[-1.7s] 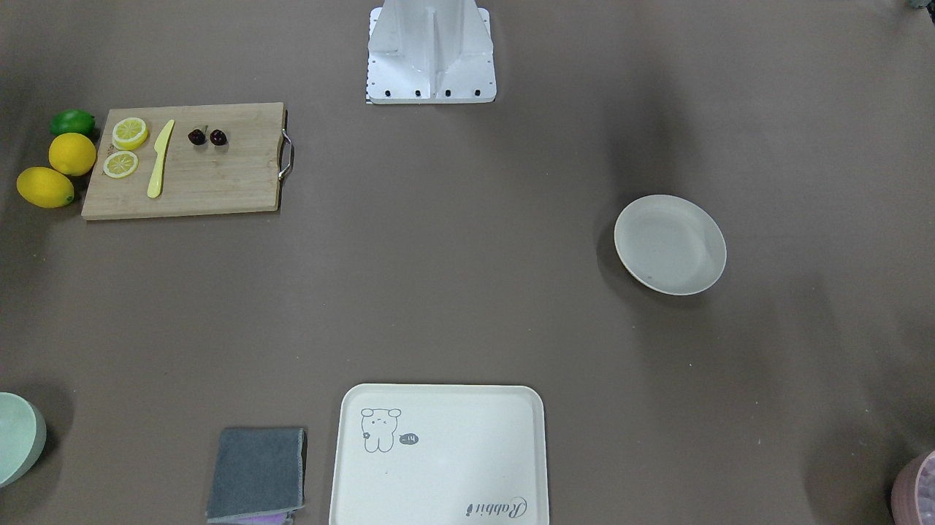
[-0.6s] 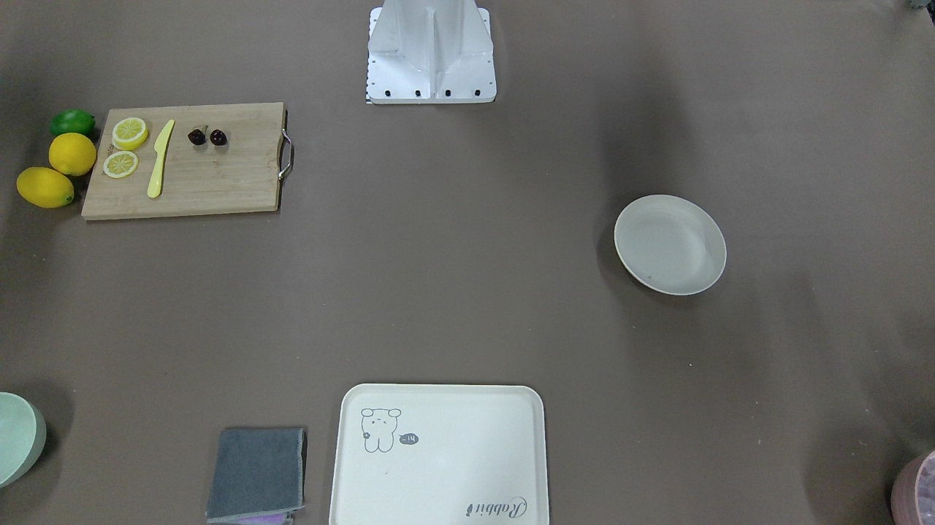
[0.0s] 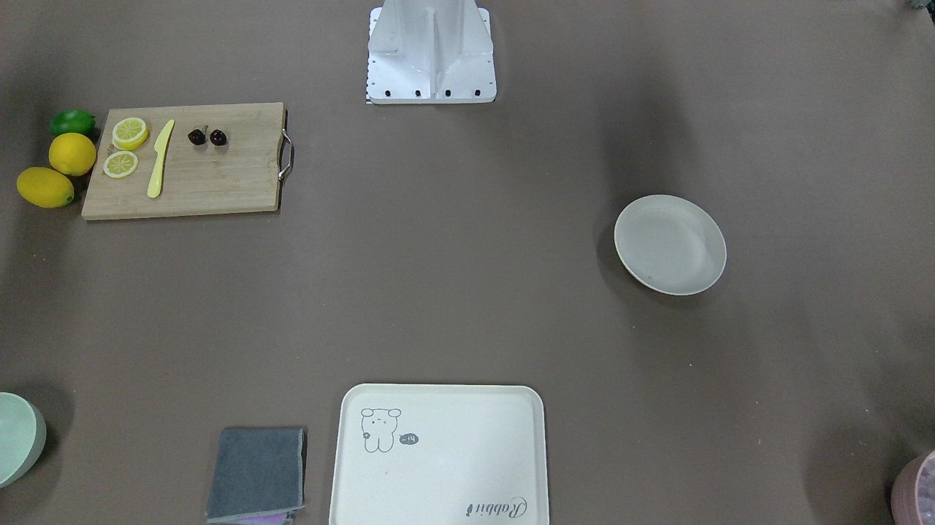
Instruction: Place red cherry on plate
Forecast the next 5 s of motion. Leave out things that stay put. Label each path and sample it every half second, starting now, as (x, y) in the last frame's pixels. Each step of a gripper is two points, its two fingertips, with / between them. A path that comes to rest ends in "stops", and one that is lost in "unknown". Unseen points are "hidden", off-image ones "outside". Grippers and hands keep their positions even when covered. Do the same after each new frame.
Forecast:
round cream plate: (671, 245) (671, 245) (671, 245) (671, 245) (671, 245) (671, 245) (659, 243) (646, 241) (632, 239) (554, 245) (471, 251)
robot's left gripper: outside outside outside (928, 187)/(884, 172) (802, 225)/(762, 221) (748, 248)/(715, 244) (726, 249)/(713, 247) (709, 244)/(708, 244) (636, 250)/(635, 249) (525, 244)/(523, 244) (499, 240)/(491, 240)
robot's right gripper: outside outside outside (16, 222)/outside (98, 227)/(37, 238) (103, 226)/(42, 238) (104, 226)/(43, 238) (104, 226)/(43, 238) (105, 225)/(45, 238) (106, 226)/(45, 238) (119, 222)/(60, 235)

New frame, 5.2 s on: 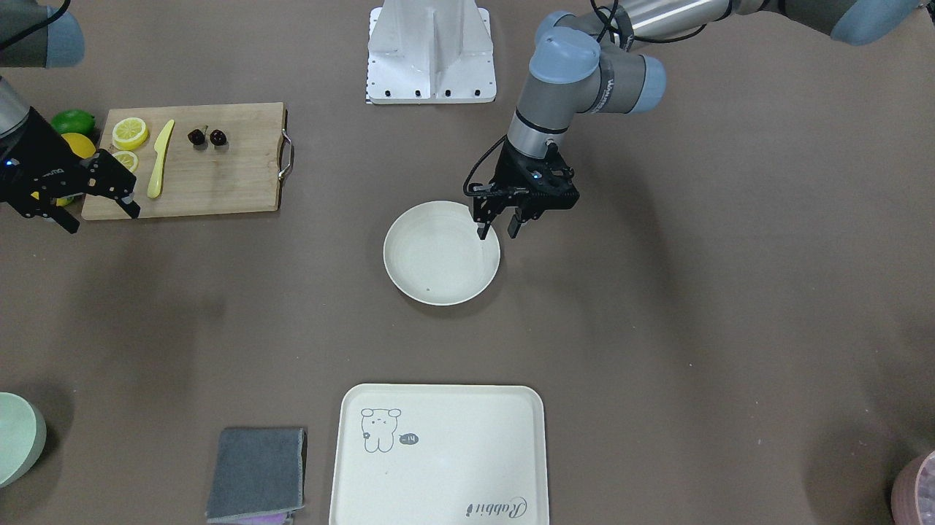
pair of dark red cherries: (207, 137) (207, 137) (207, 137) (207, 137) (207, 137) (207, 137) (207, 137) (207, 136) (207, 136) (212, 136) (247, 147)
robot's left gripper: (509, 237)/(485, 238) (629, 225)/(577, 229) (870, 210)/(807, 210) outside stops
robot's right gripper: (135, 215)/(78, 229) (165, 174)/(112, 185) (177, 152)/(126, 156) (219, 145)/(170, 147) (226, 139)/(180, 140) (225, 140)/(180, 140) (229, 140)/(186, 141) (227, 145)/(187, 145) (224, 146)/(195, 147) (227, 148)/(199, 148) (246, 156)/(219, 158)

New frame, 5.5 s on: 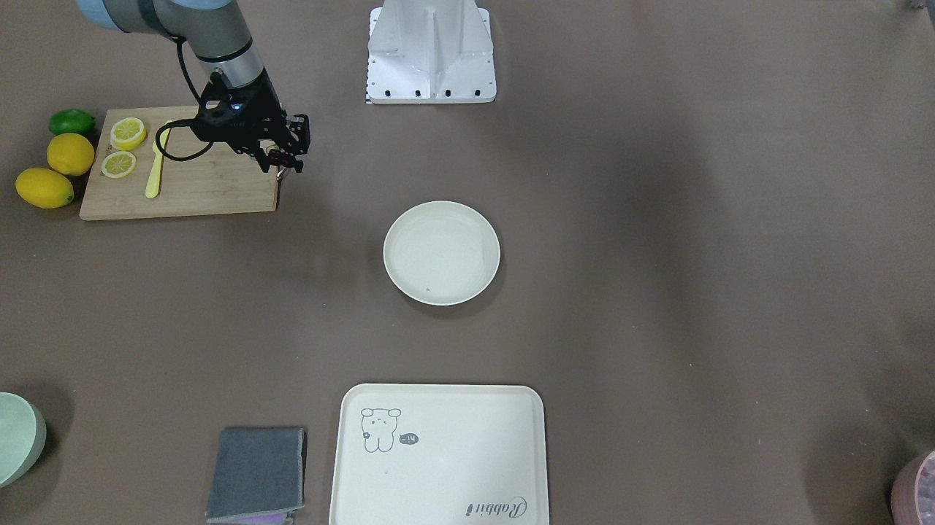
pair of dark red cherries: (280, 157) (348, 192) (415, 226) (436, 239) stops
robot's right gripper: (298, 171)/(268, 171) (375, 195)/(345, 194) (440, 226)/(406, 224) (468, 230)/(416, 231) (409, 227)/(351, 230) (226, 240)/(156, 250) outside outside outside outside outside

